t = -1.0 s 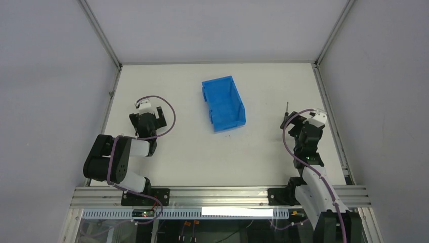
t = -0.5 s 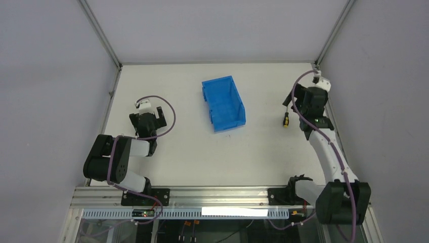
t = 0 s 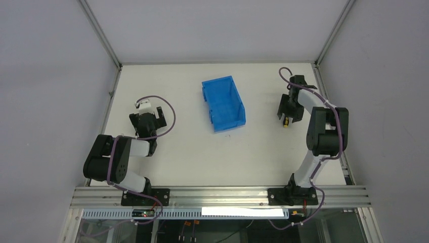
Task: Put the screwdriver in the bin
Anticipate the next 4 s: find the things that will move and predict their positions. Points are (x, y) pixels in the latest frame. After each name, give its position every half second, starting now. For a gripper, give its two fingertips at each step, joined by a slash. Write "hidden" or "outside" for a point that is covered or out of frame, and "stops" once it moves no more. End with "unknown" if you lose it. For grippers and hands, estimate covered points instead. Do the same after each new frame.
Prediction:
black and yellow screwdriver: (286, 115) (286, 114) (289, 90) (243, 80) (222, 97) (222, 110) stops
right gripper: (279, 118)/(294, 121) (282, 119)/(288, 121) (285, 97)/(292, 97) (242, 90)/(249, 89) (222, 105)/(228, 103) (221, 116)/(227, 114) (223, 113)/(234, 110) (229, 98)/(250, 96) (255, 110)/(280, 113)

